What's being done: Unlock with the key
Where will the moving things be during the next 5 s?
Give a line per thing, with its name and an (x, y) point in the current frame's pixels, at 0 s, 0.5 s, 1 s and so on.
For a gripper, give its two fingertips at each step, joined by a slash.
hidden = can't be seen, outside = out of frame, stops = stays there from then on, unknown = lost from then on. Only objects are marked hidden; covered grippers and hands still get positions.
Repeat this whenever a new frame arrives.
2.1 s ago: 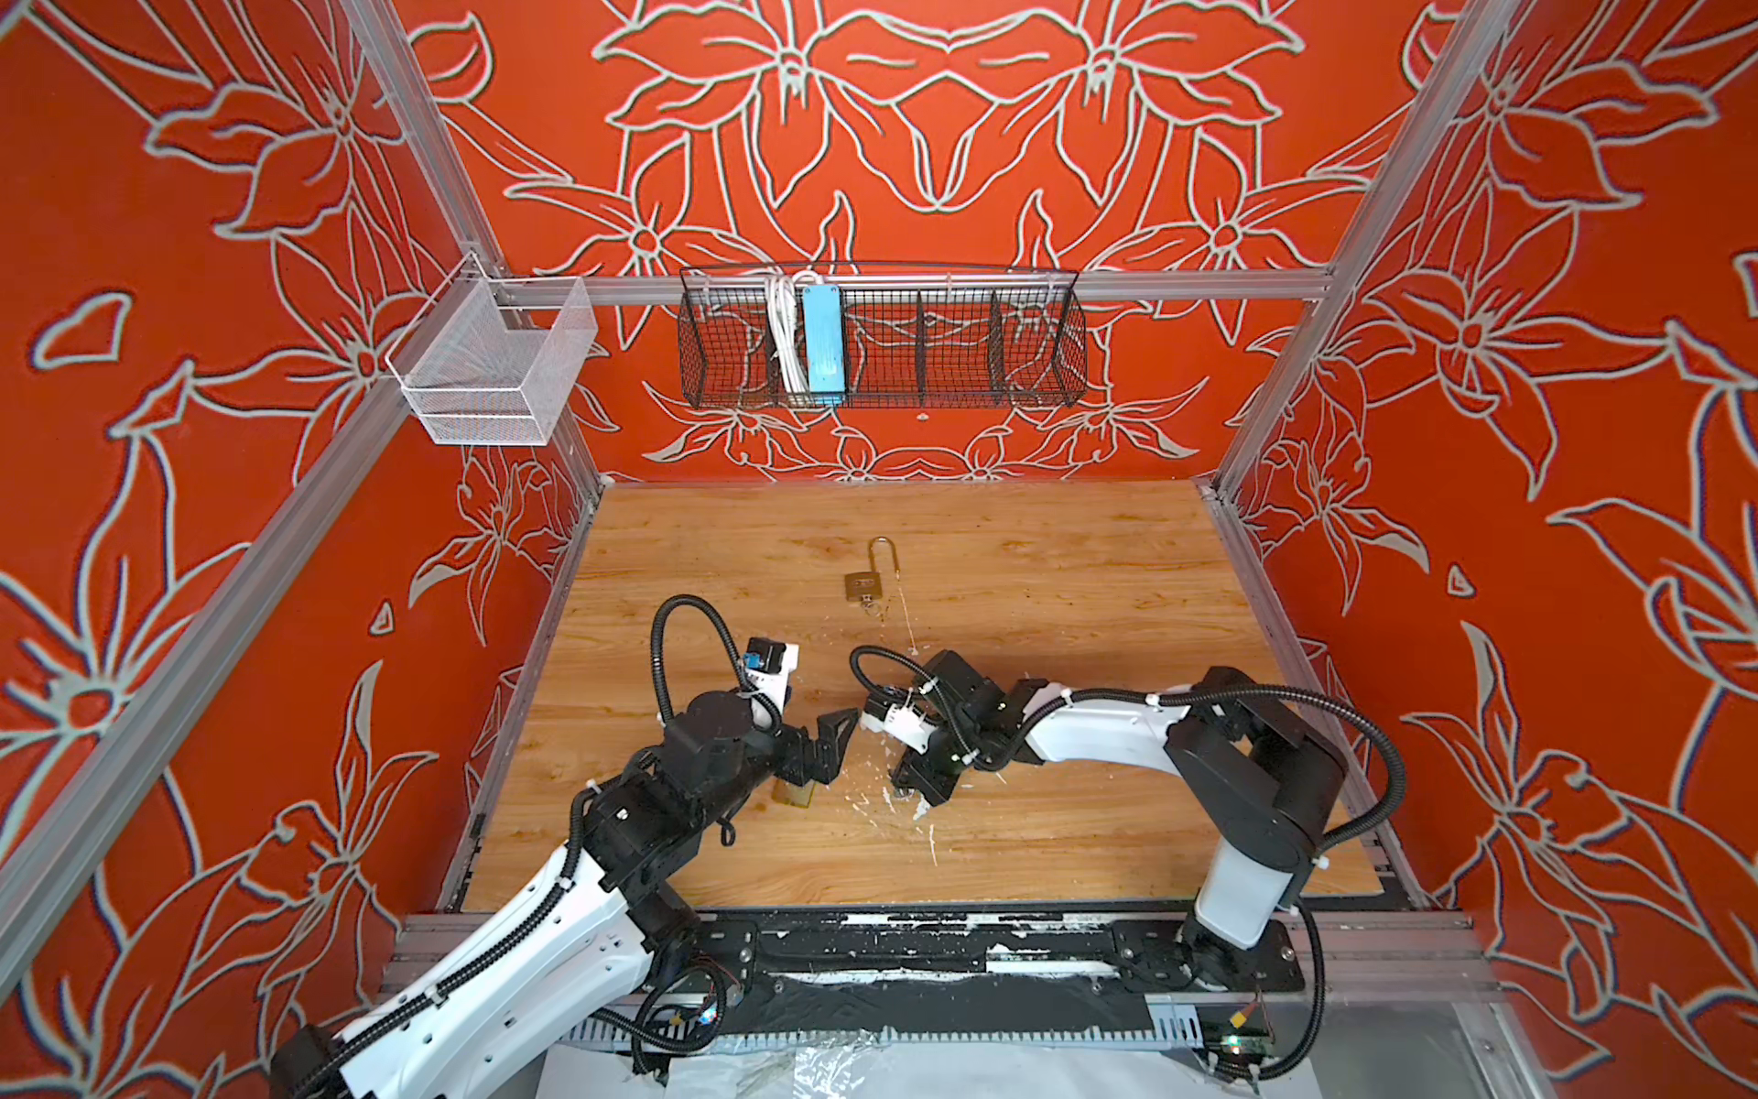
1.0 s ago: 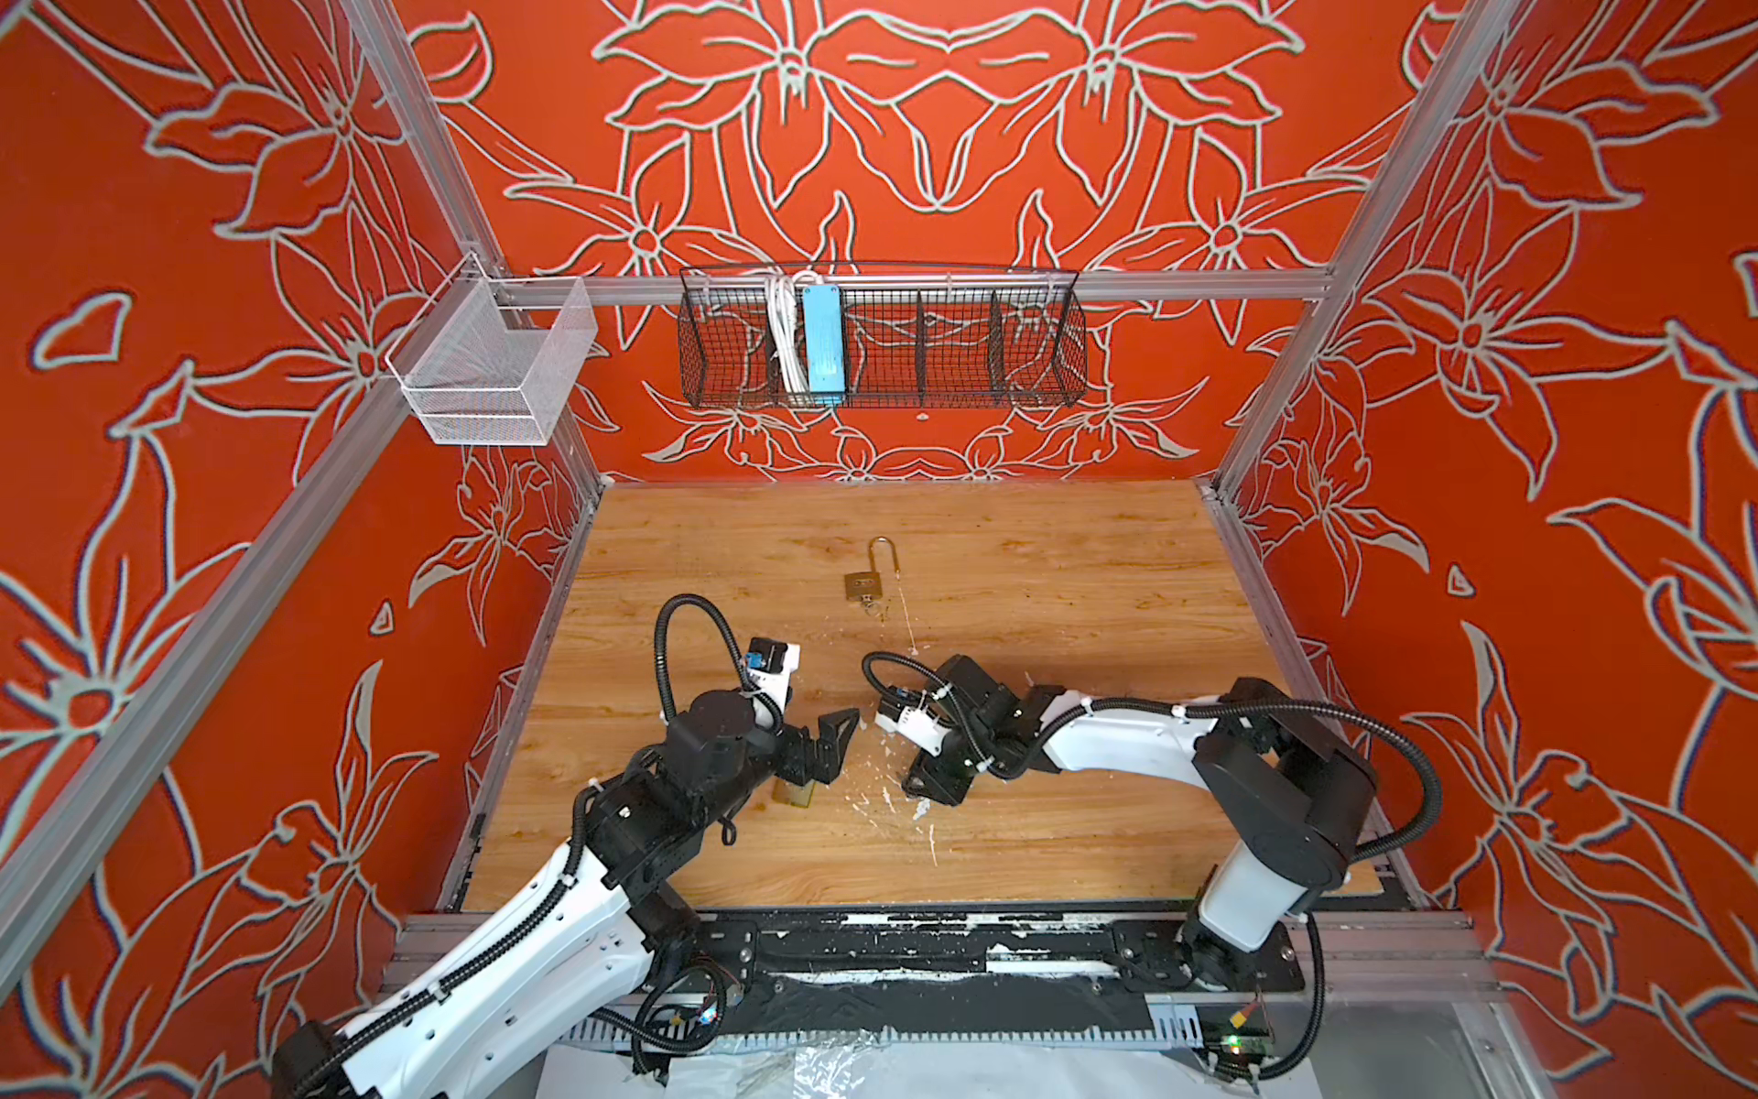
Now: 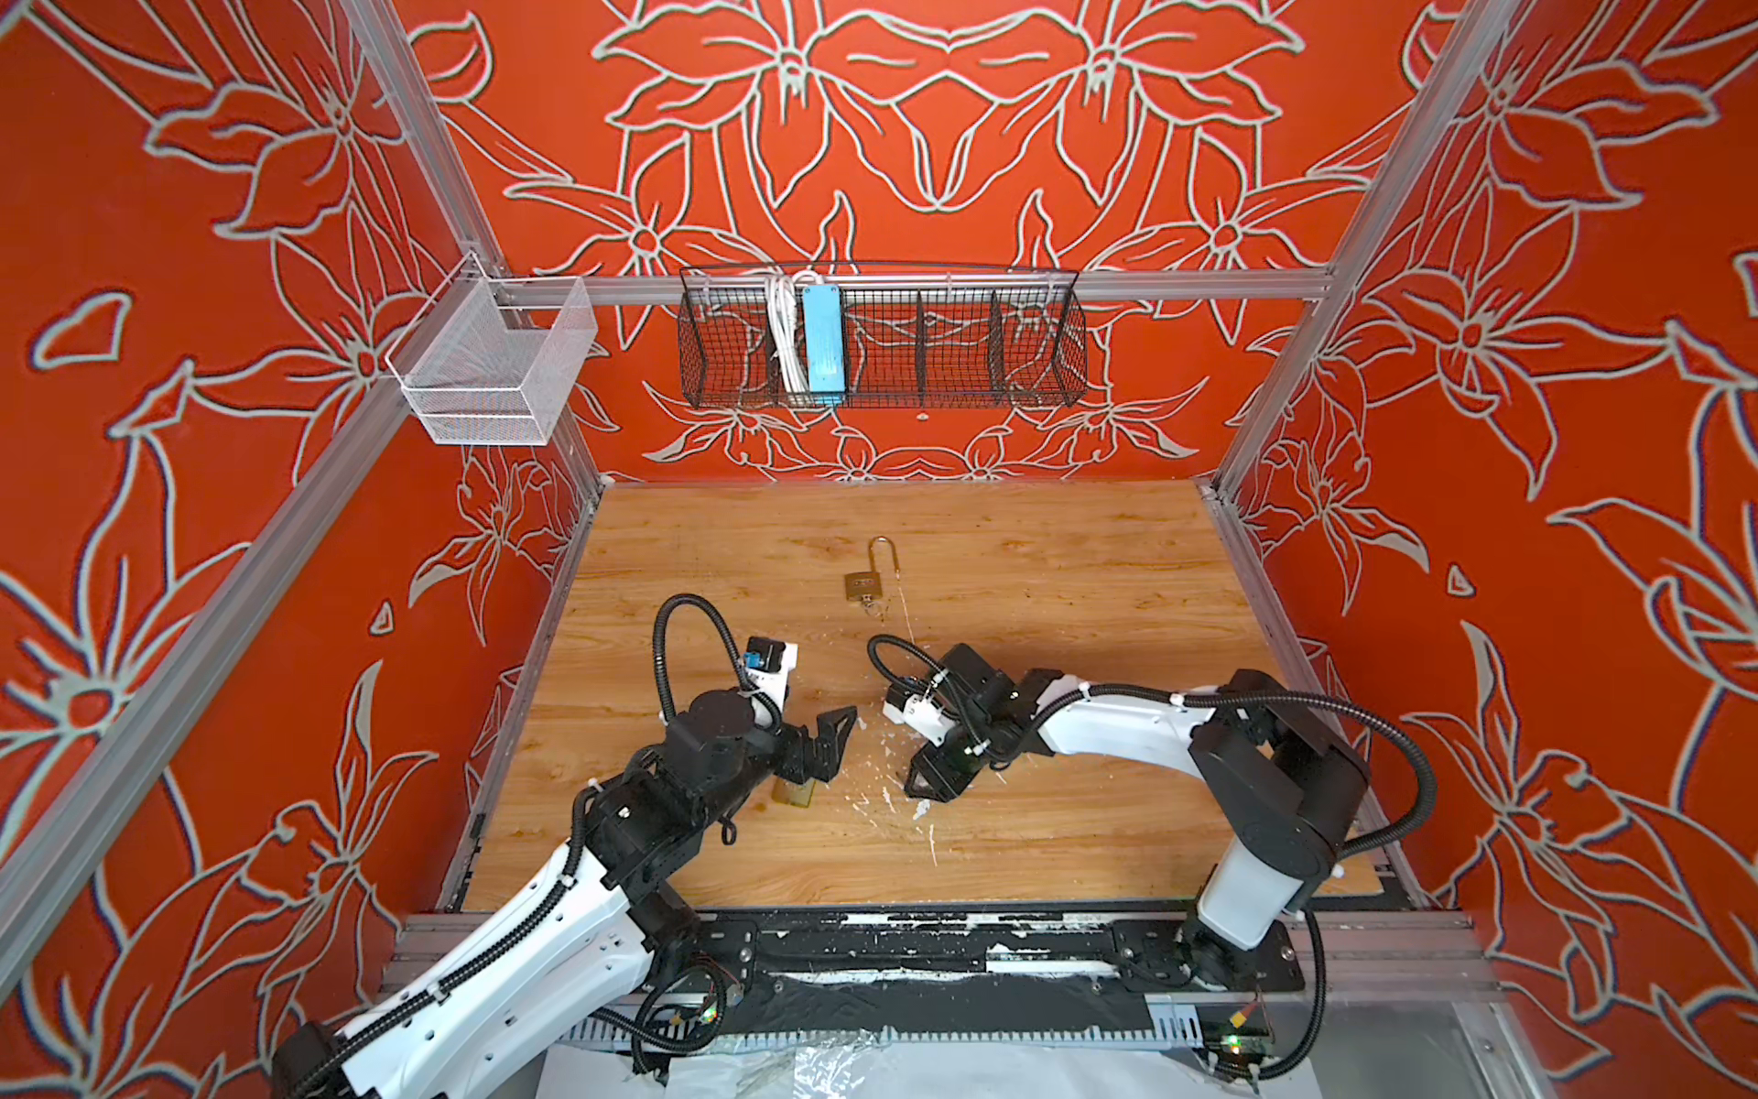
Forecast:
small silver key: (920, 808) (920, 808) (920, 808) (920, 808) (936, 788) (940, 766) (937, 742) (933, 720) (927, 708) stops
robot's left gripper: (789, 689)/(854, 711) (788, 689)/(853, 710) (786, 687)/(851, 709) (785, 688)/(850, 709) (779, 691)/(844, 713) (807, 698)/(862, 726) (874, 698)/(904, 734) (919, 680)/(945, 712) (916, 676)/(935, 696) (921, 684)/(928, 693) (921, 689)/(924, 692)
robot's right gripper: (911, 796)/(928, 778) (915, 804)/(930, 788) (912, 808)/(923, 797) (915, 805)/(917, 804) (941, 791)/(943, 790) (920, 714)/(921, 713) (929, 705)/(931, 703) (920, 698)/(921, 697) (926, 694)/(928, 693) stops

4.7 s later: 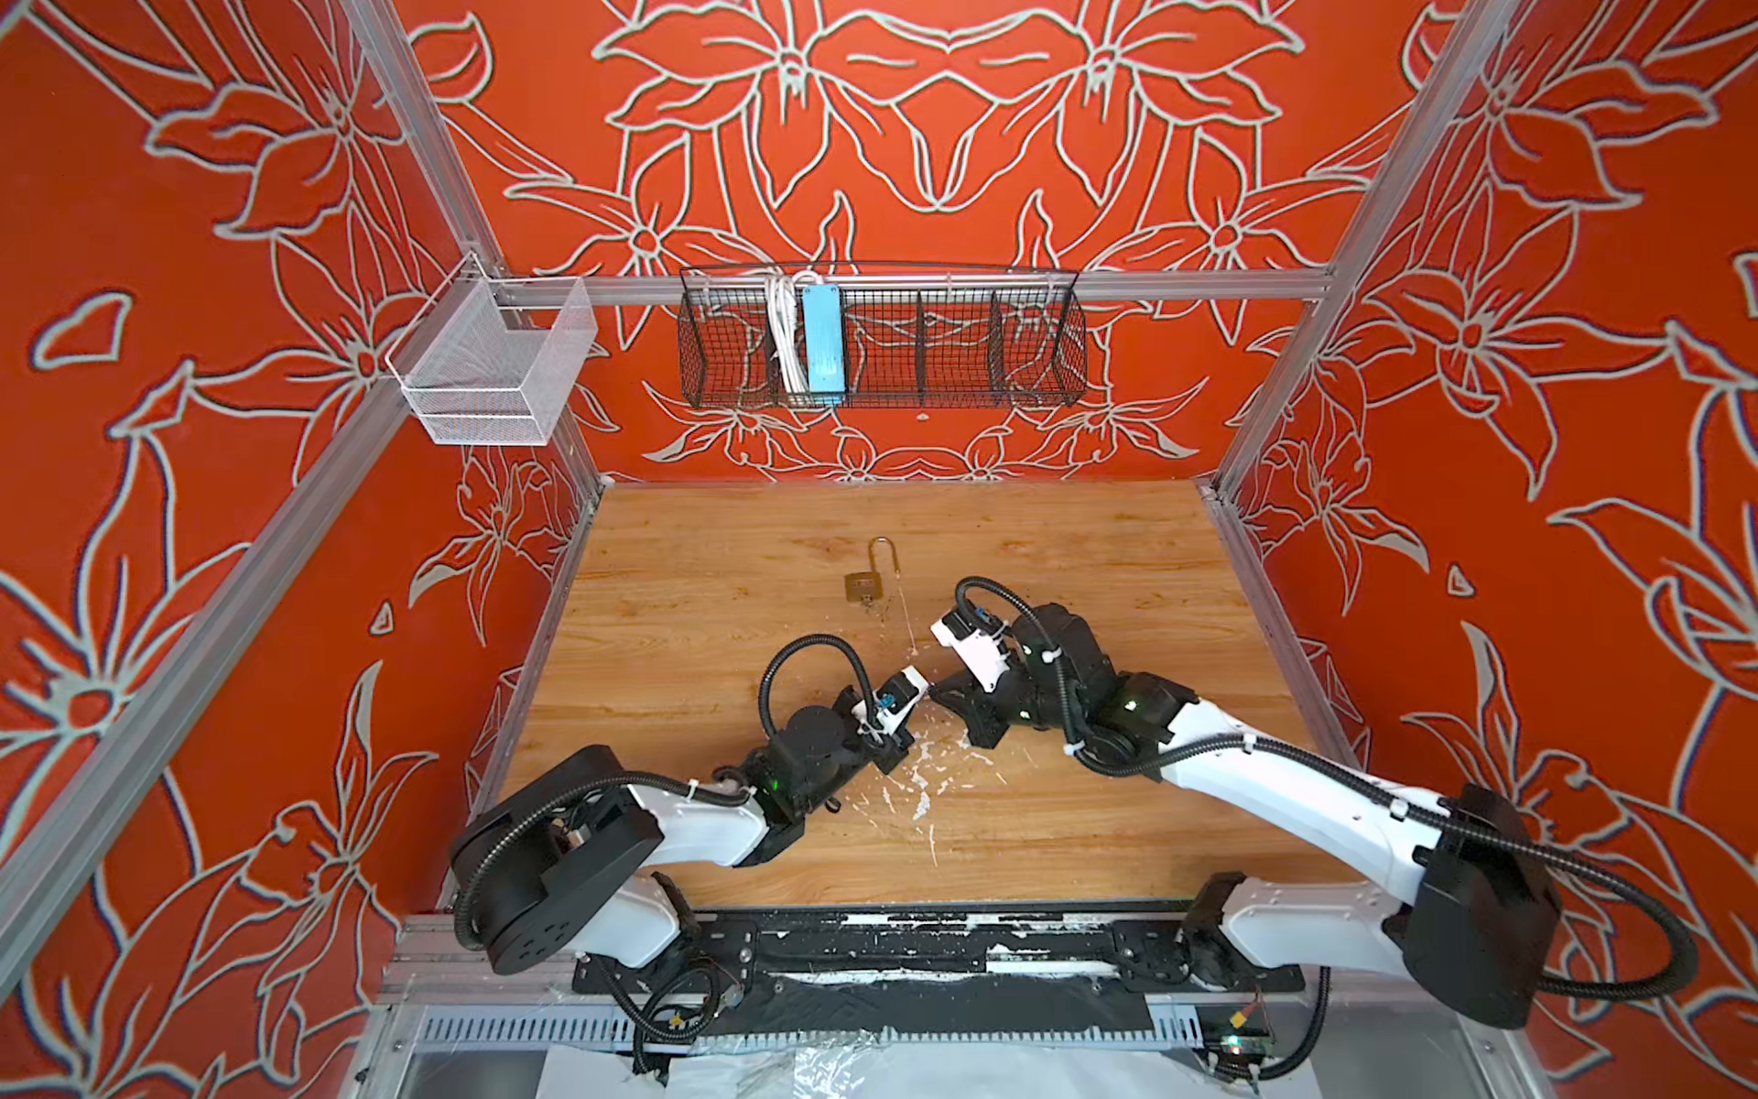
small silver key: (923, 698) (923, 700) hidden (942, 725) hidden (898, 745) (896, 743) (896, 747) (894, 749) (887, 739) (940, 675)
robot's left gripper: (921, 684)/(926, 690) (923, 693)/(925, 696) (912, 690)/(913, 692) (935, 725)/(934, 728) (892, 733)/(890, 734) (893, 746)/(891, 747) (889, 737)/(887, 738) (896, 743)/(894, 744) (894, 743)/(892, 743) (910, 735)/(867, 743) (885, 673)/(875, 752)
robot's right gripper: (931, 693)/(932, 691) (937, 690)/(939, 688) (948, 689)/(964, 675) (990, 669)/(1011, 660) (977, 679)/(987, 654) (920, 752)/(912, 714) (898, 780)/(890, 744) (896, 774)/(891, 753) (894, 770)/(892, 765) (892, 764)/(891, 762) (967, 672)/(968, 671)

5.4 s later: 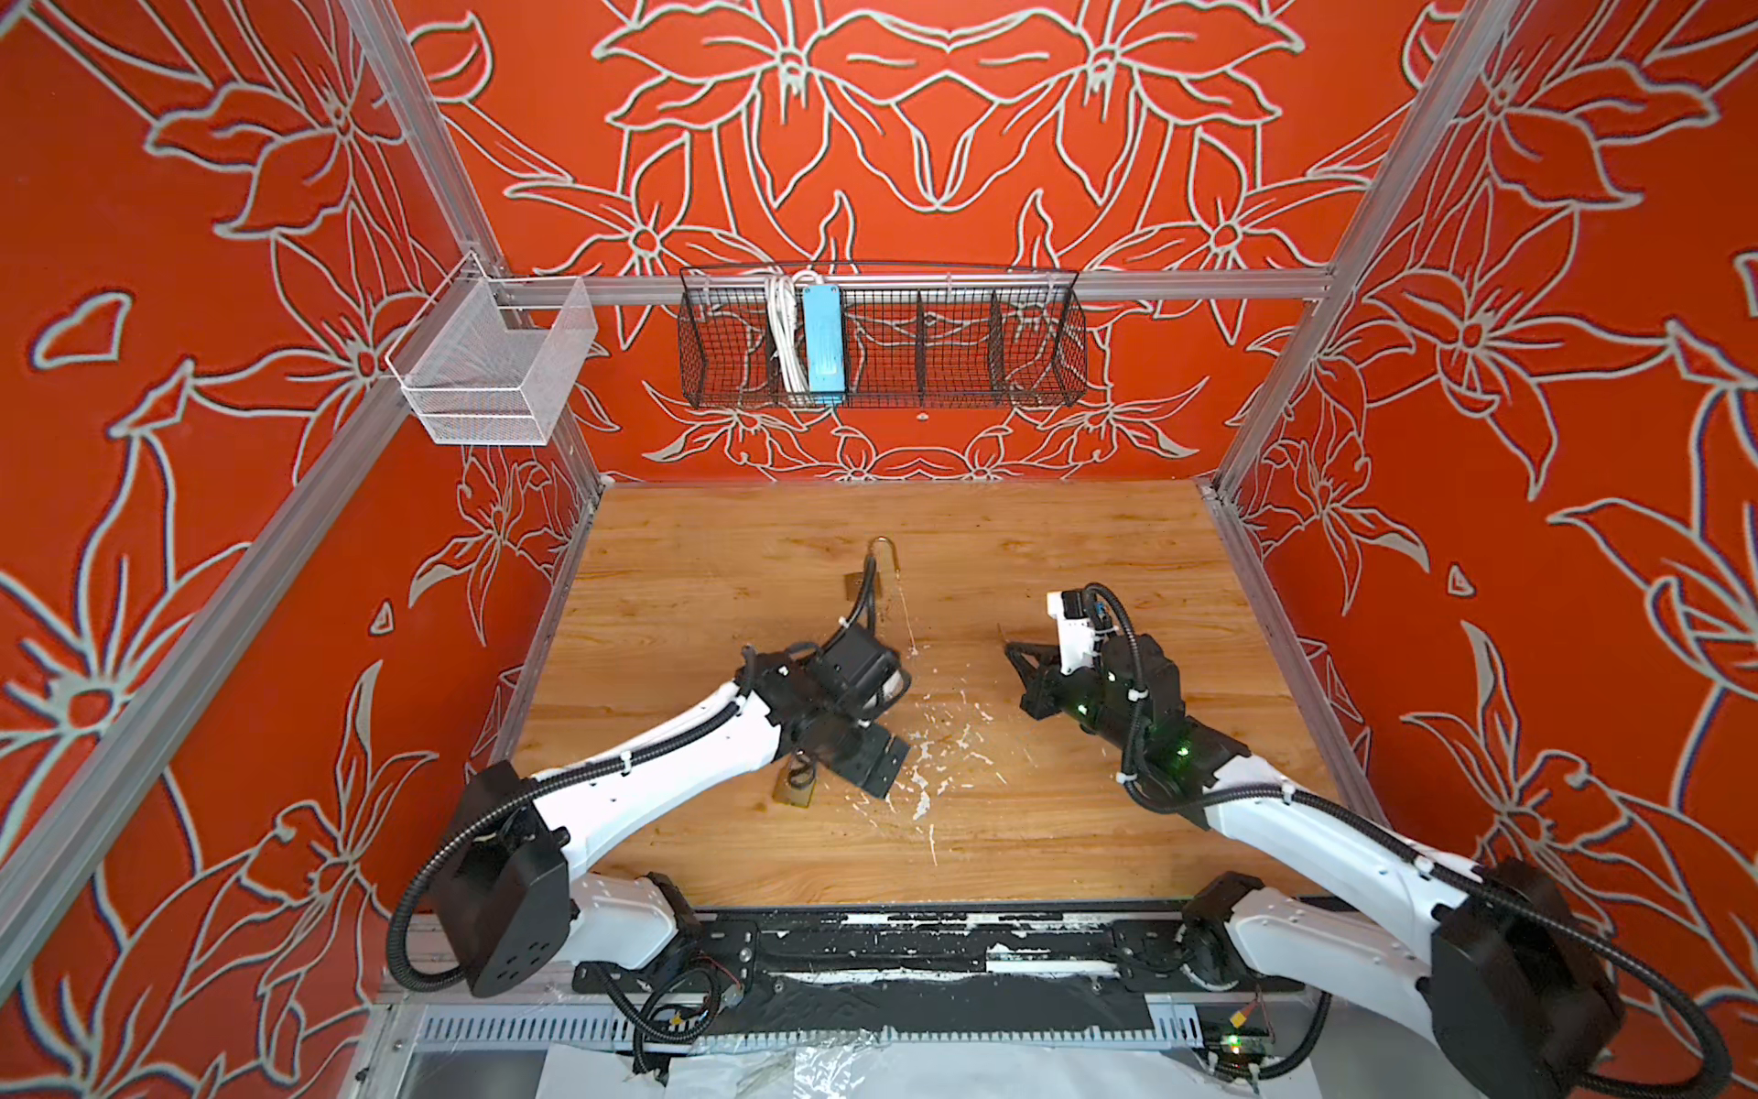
brass padlock: (794, 786) (794, 786) (794, 786) (798, 784) (816, 774) (835, 764) (852, 752) (857, 750) (857, 750) (857, 750) (870, 690)
robot's left gripper: (830, 735)/(893, 771) (772, 743)/(845, 756) (778, 767)/(820, 772) (767, 778)/(813, 778) (780, 782)/(818, 779) (824, 760)/(857, 755) (842, 748)/(875, 744) (840, 749)/(880, 746) (839, 751)/(873, 749) (843, 746)/(875, 745) (866, 674)/(897, 668)

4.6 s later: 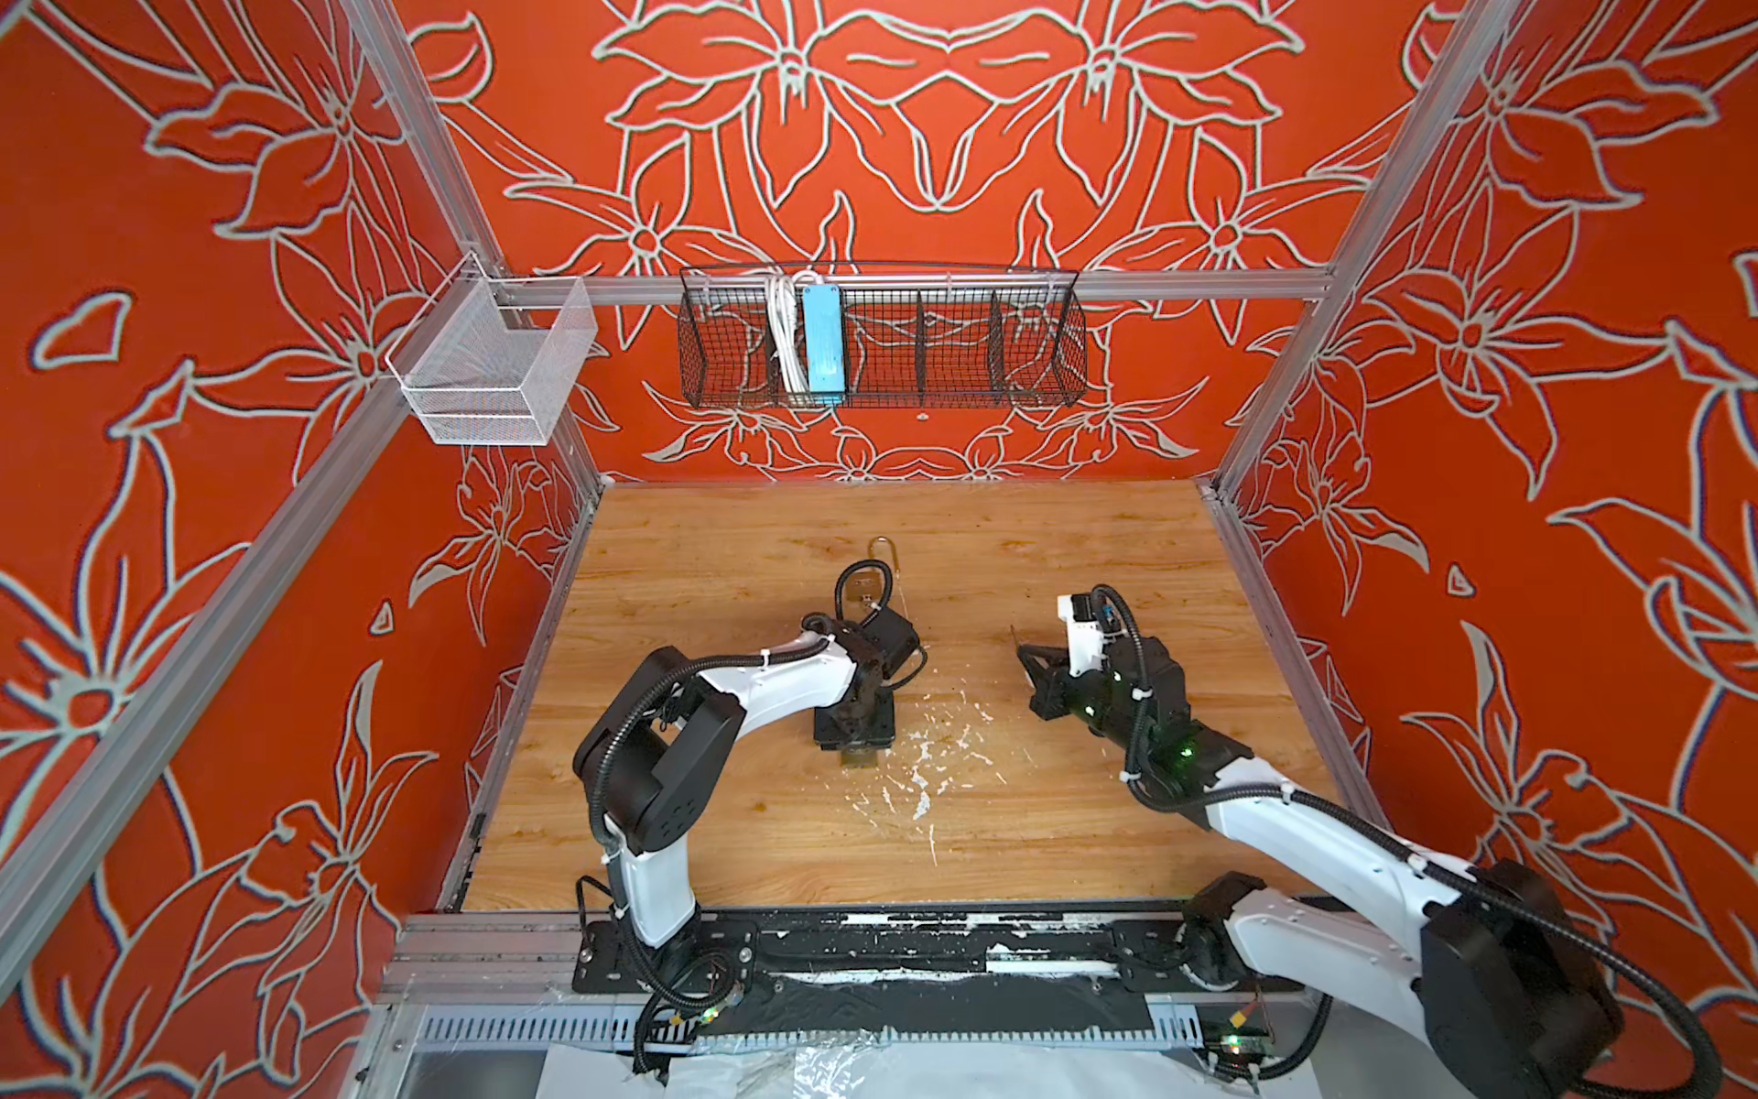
small silver key: (1014, 637) (1022, 640) (1003, 646) (970, 663) (919, 690) (901, 697) (897, 696) (900, 693) (911, 687) (907, 685) (927, 673)
brass padlock: (857, 750) (872, 681) (868, 647) (866, 650) (857, 657) (859, 660) (865, 662) (874, 663) (880, 665) (868, 662) (848, 663)
robot's left gripper: (845, 744)/(877, 742) (863, 664)/(894, 657) (869, 641)/(891, 628) (865, 640)/(885, 630) (847, 669)/(864, 655) (852, 662)/(869, 648) (864, 665)/(883, 654) (872, 667)/(890, 657) (882, 669)/(900, 659) (870, 669)/(883, 652) (842, 673)/(856, 654)
robot's right gripper: (1021, 650)/(1023, 649) (1028, 653)/(1030, 652) (1000, 668)/(1002, 667) (975, 672)/(977, 671) (920, 707)/(921, 705) (904, 705)/(905, 704) (900, 706)/(901, 705) (904, 707)/(906, 706) (917, 697)/(919, 696) (915, 691)/(917, 690) (943, 676)/(944, 675)

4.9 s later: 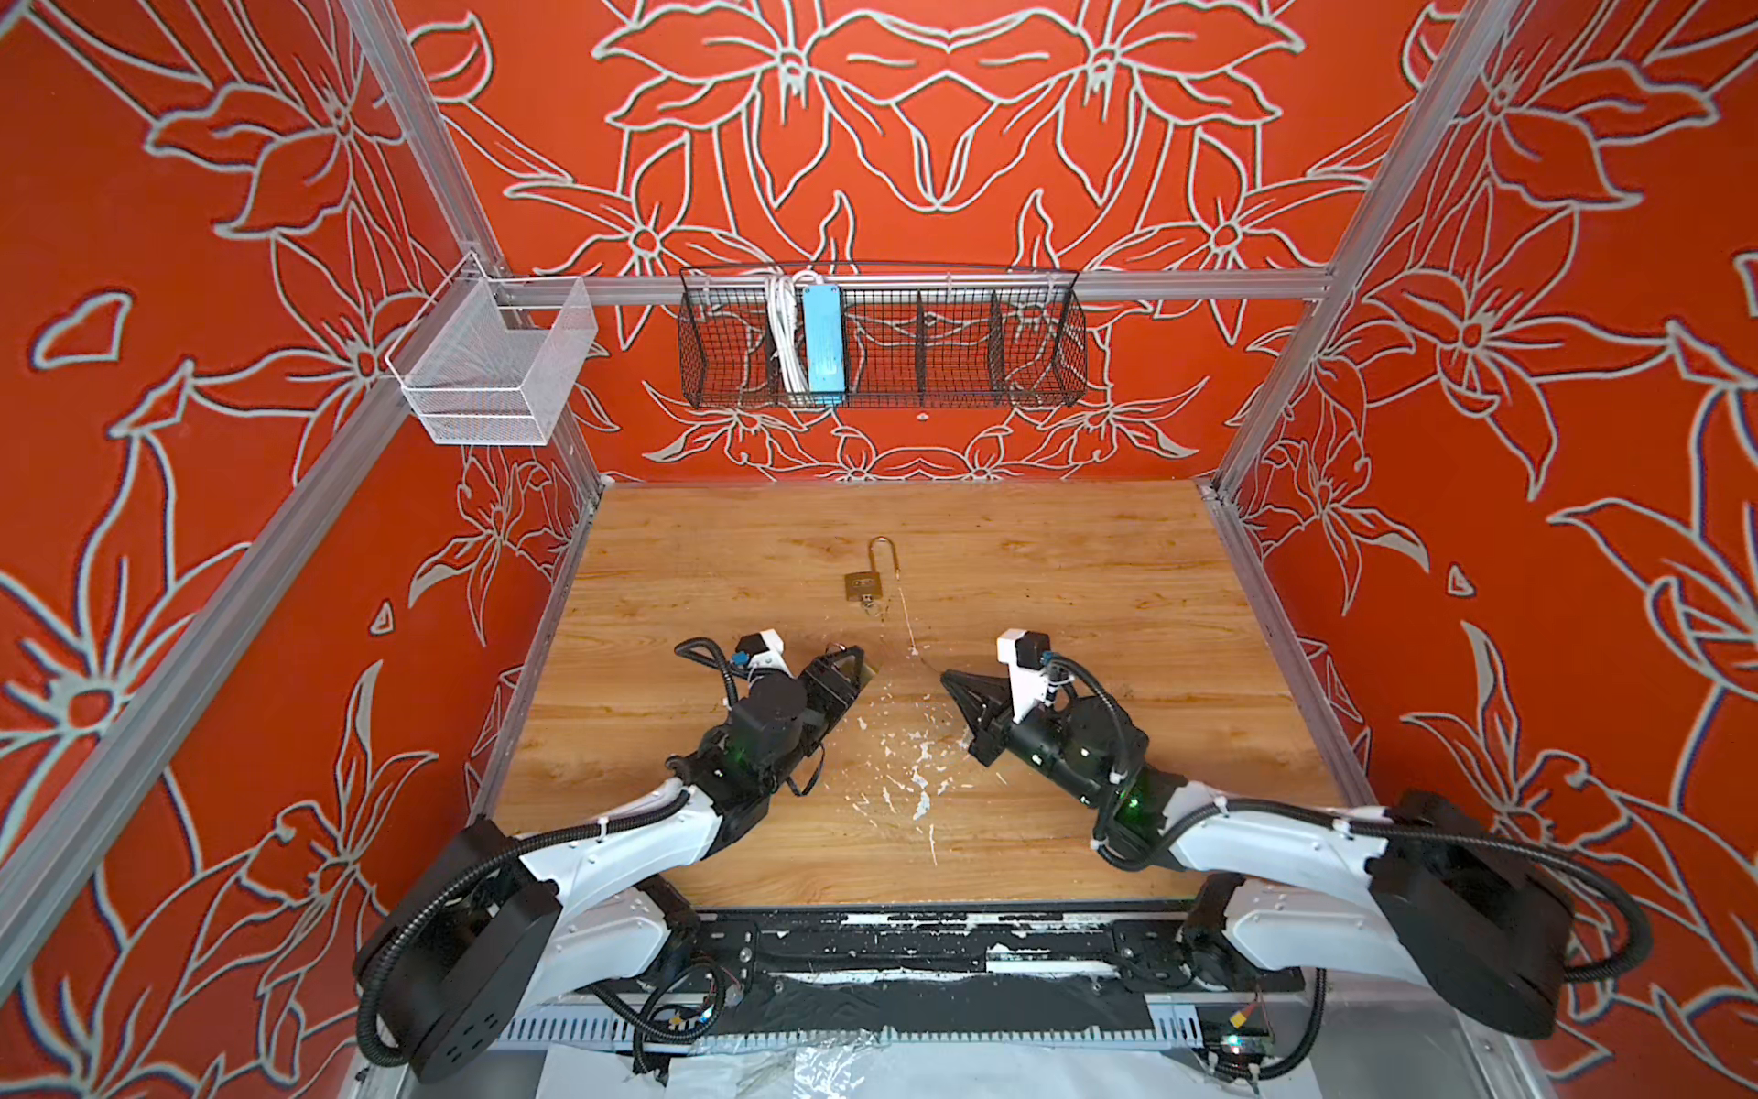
small silver key: (931, 670) (899, 687) (875, 694) (871, 692) (868, 690) (865, 687) (868, 684) (866, 677) (868, 671) (882, 654) (887, 646)
brass padlock: (849, 662) (845, 668) (843, 670) (842, 669) (840, 668) (843, 665) (846, 662) (846, 658) (848, 652) (862, 632) (874, 626)
robot's left gripper: (844, 670)/(858, 651) (830, 672)/(844, 651) (834, 675)/(848, 654) (835, 676)/(849, 655) (837, 673)/(850, 652) (838, 672)/(851, 651) (842, 671)/(854, 650) (842, 668)/(854, 647) (848, 661)/(859, 641) (860, 638)/(872, 620) (871, 632)/(886, 615)
robot's right gripper: (942, 678)/(944, 677) (916, 710)/(918, 709) (883, 712)/(885, 711) (882, 705)/(884, 704) (877, 700)/(879, 700) (876, 699)/(877, 698) (879, 696)/(880, 695) (877, 690)/(879, 689) (881, 684)/(882, 683) (887, 666)/(889, 665) (892, 656)/(893, 655)

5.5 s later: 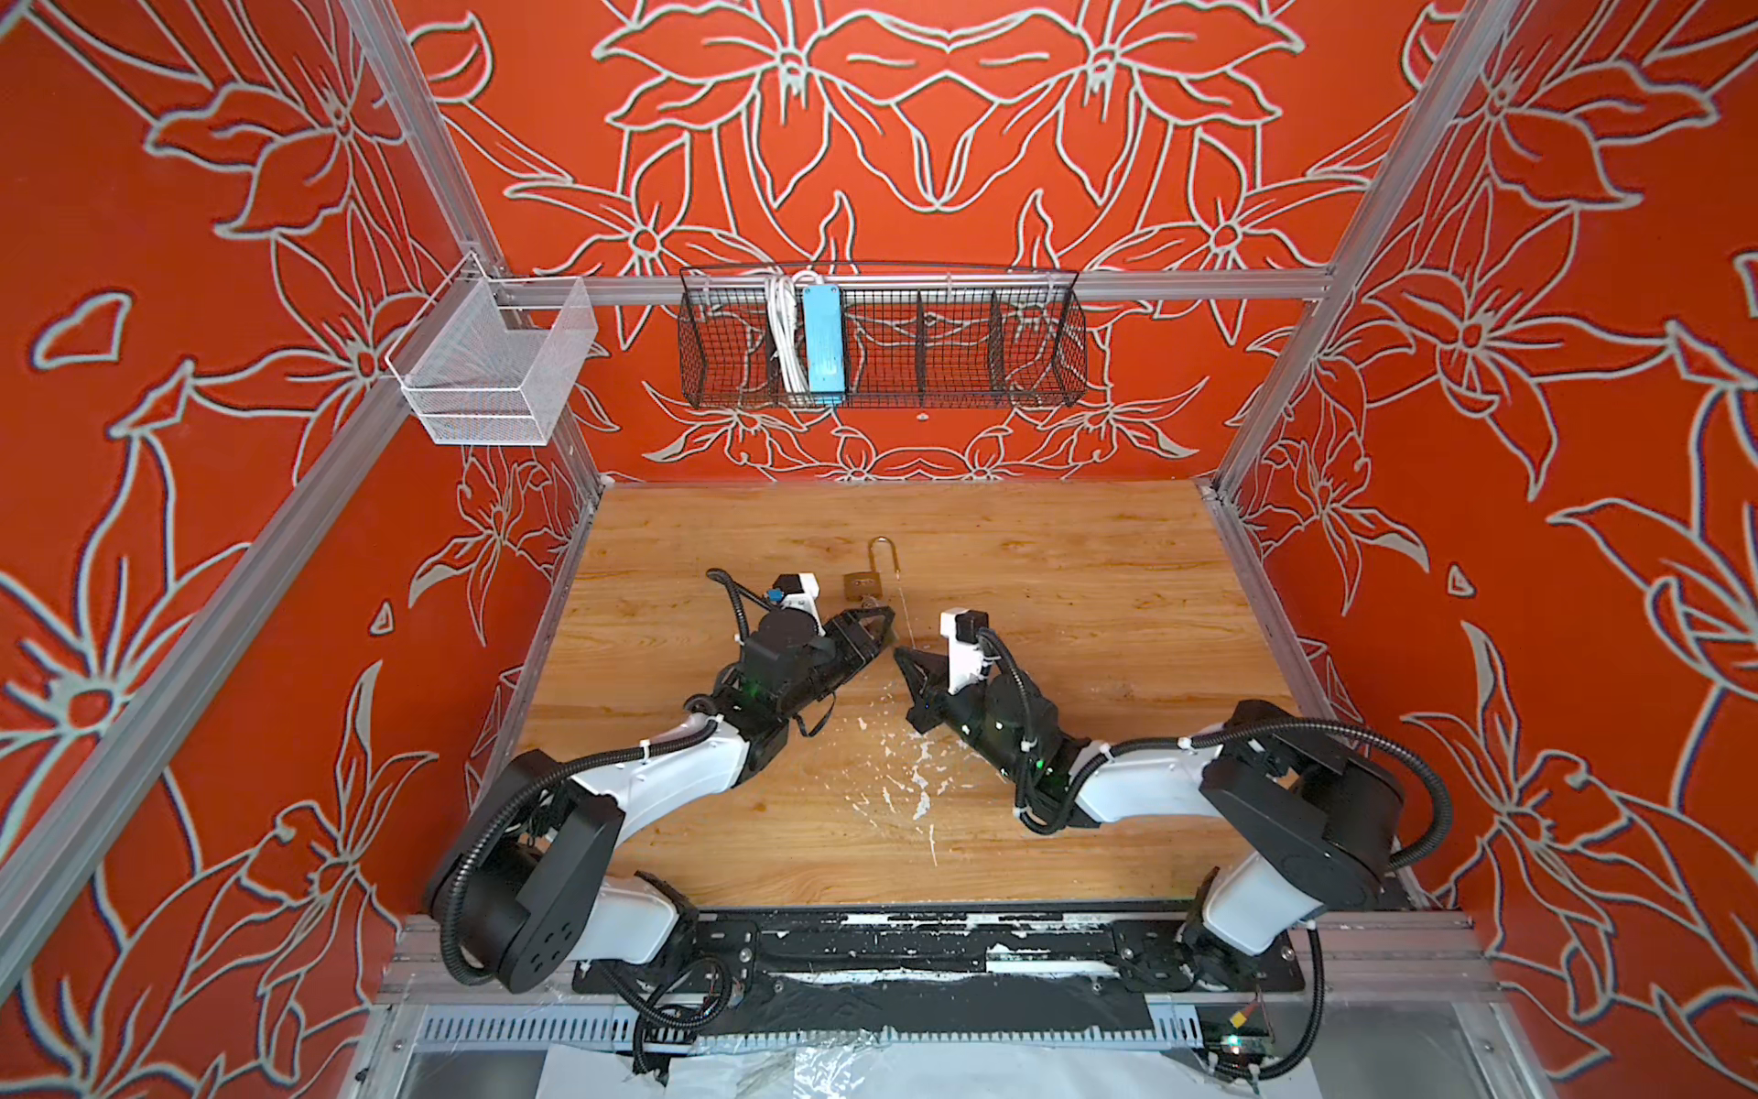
small silver key: (890, 643) (890, 648) (883, 671) (890, 678) (901, 676) (904, 679) (904, 683) (901, 681) (901, 681) (915, 676) (923, 679)
brass padlock: (879, 624) (881, 628) (873, 650) (881, 657) (893, 657) (896, 658) (896, 659) (893, 659) (890, 651) (904, 646) (915, 648)
robot's left gripper: (877, 632)/(894, 616) (887, 633)/(904, 618) (861, 662)/(883, 647) (867, 662)/(891, 651) (883, 660)/(905, 650) (891, 663)/(912, 654) (889, 662)/(911, 653) (887, 664)/(906, 656) (889, 656)/(908, 652) (885, 637)/(932, 639) (885, 645)/(934, 652)
robot's right gripper: (896, 650)/(898, 649) (906, 652)/(910, 650) (906, 657)/(943, 630) (925, 696)/(957, 669) (908, 701)/(930, 679) (904, 694)/(919, 682) (905, 692)/(907, 690) (901, 694)/(902, 693) (900, 689)/(901, 688) (916, 679)/(917, 678) (932, 680)/(934, 679)

